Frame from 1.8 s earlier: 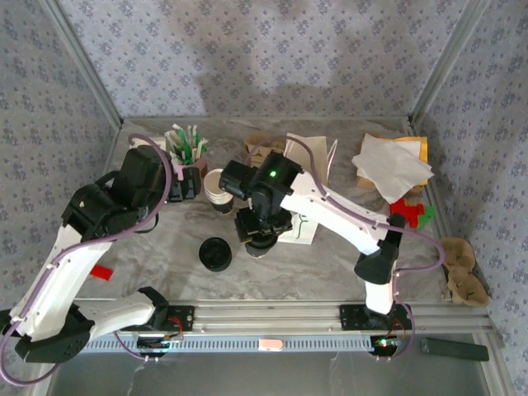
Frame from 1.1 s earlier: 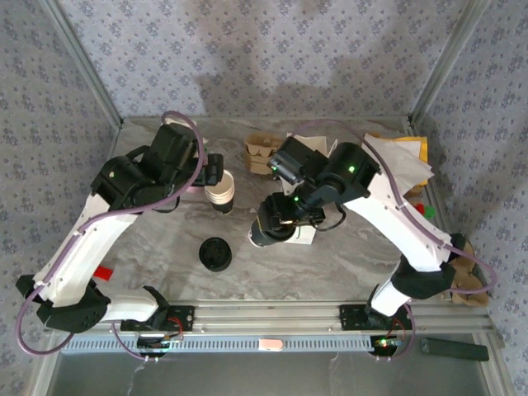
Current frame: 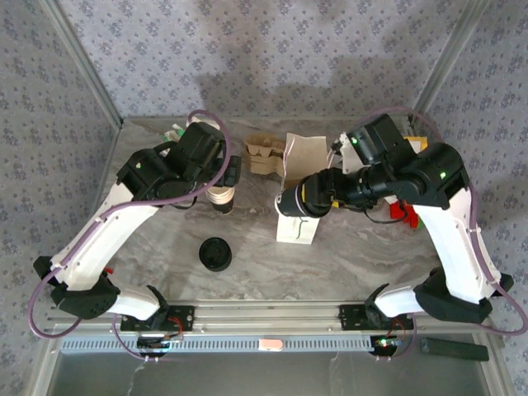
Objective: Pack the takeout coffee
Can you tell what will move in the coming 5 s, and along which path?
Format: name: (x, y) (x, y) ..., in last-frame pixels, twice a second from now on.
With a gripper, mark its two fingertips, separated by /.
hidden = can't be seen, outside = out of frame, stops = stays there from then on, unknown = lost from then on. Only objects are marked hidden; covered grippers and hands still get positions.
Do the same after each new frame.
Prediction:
black lidded coffee cup: (302, 201) (313, 184) (315, 173) (305, 177) (303, 180) (305, 187) (307, 195) hidden hidden hidden hidden
white paper bag with red flower: (303, 189) (303, 189) (303, 189) (303, 189) (303, 189) (306, 189) (308, 190) (310, 190) (311, 192) (313, 193) (315, 195)
robot's left gripper: (191, 158)/(230, 163) (190, 158)/(229, 163) (191, 163)/(229, 168) (185, 171)/(223, 177) (177, 176)/(215, 180) (174, 179)/(211, 183) (175, 180)/(212, 184) (175, 180)/(212, 183) (178, 180)/(215, 184) (182, 181)/(218, 185) (183, 178)/(219, 182)
robot's right gripper: (307, 197)/(328, 201) (320, 178)/(340, 185) (319, 167)/(340, 174) (302, 170)/(324, 174) (298, 172)/(320, 175) (295, 183)/(317, 185) (299, 194)/(320, 193) (299, 199)/(320, 197) (300, 205)/(321, 202) (304, 213)/(324, 210) (305, 217)/(326, 214)

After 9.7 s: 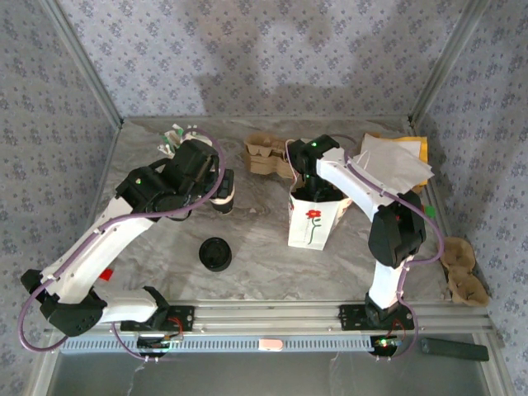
white paper bag with red flower: (317, 196) (317, 196) (317, 197) (319, 198) (321, 200) (323, 203) (325, 205) (327, 208) stops
robot's left gripper: (186, 171)/(223, 176) (188, 171)/(225, 176) (189, 170)/(226, 175) (190, 171)/(227, 176) (194, 163)/(231, 168) (197, 157)/(235, 162) (230, 147)/(264, 155) (255, 146)/(284, 153) (264, 151)/(286, 156) (270, 151)/(281, 153) (271, 148)/(287, 151)
robot's right gripper: (302, 218)/(334, 214) (303, 218)/(334, 214) (304, 218)/(335, 213) (305, 216)/(337, 211) (308, 216)/(340, 211) (312, 218)/(344, 212) (312, 223)/(344, 217) (314, 225)/(346, 219) (315, 226)/(347, 220) stops

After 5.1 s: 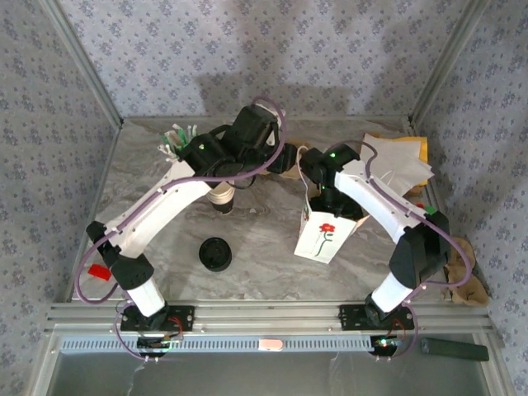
white paper bag with red flower: (330, 210) (331, 210) (332, 210) (334, 211) (335, 211) (334, 210) (333, 210) (331, 210) (327, 208) (324, 205) (318, 204)
robot's left gripper: (274, 150)/(290, 153) (279, 150)/(298, 154) (289, 155)/(296, 156) (291, 155)/(291, 155) (283, 160)/(283, 160) (279, 165)/(279, 165) stops
robot's right gripper: (317, 227)/(350, 222) (318, 227)/(351, 222) (318, 227)/(351, 222) (320, 225)/(353, 221) (325, 223)/(358, 221) (321, 215)/(354, 215) (318, 206)/(351, 206) (317, 200)/(351, 201) (316, 187)/(351, 188) (319, 169)/(354, 173) (320, 159)/(352, 167)

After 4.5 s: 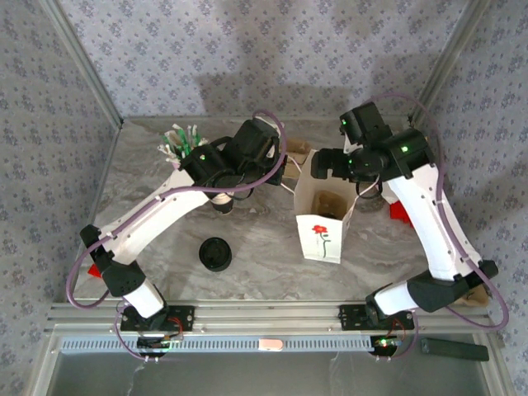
white paper bag with red flower: (324, 205) (318, 204) (311, 203) (305, 203) stops
robot's left gripper: (278, 163)/(278, 163) (278, 162)/(278, 162) (276, 157)/(276, 157) (275, 157)/(275, 157) (274, 157)/(274, 157) (273, 156)/(274, 157) (268, 155)/(278, 157) (260, 146)/(286, 152) (225, 117)/(256, 119) (189, 120)/(205, 117) (197, 132)/(209, 131)
robot's right gripper: (319, 170)/(354, 173) (320, 159)/(353, 166) (308, 165)/(338, 173) (303, 158)/(331, 167) (302, 149)/(327, 161) (303, 136)/(323, 151) (308, 124)/(323, 143) (303, 114)/(312, 133) (331, 87)/(347, 102) (351, 114)/(372, 127) (351, 126)/(372, 138)

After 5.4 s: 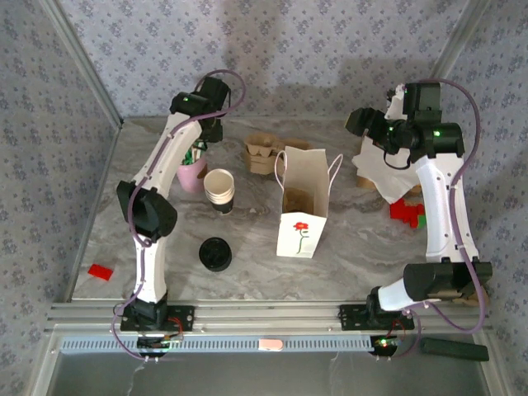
white wrapped straw: (196, 153) (196, 153) (196, 153) (196, 153) (196, 150) (198, 132) (230, 170) (257, 208) stops
robot's left gripper: (195, 136)/(206, 136) (199, 137)/(203, 137) (199, 135)/(199, 135) (194, 130)/(199, 131) (198, 128)/(198, 128) (193, 95)/(193, 95) (213, 67)/(213, 67) (239, 71)/(241, 71) (176, 131)/(188, 129) (135, 167)/(155, 157) (93, 187)/(115, 173)
robot's right gripper: (351, 124)/(372, 136) (351, 124)/(372, 136) (350, 125)/(371, 138) (349, 125)/(371, 137) (349, 126)/(371, 138) (352, 123)/(374, 136) (350, 137)/(370, 151) (355, 137)/(376, 152) (356, 138)/(378, 149) (277, 168)/(301, 155) (229, 239)/(247, 226)

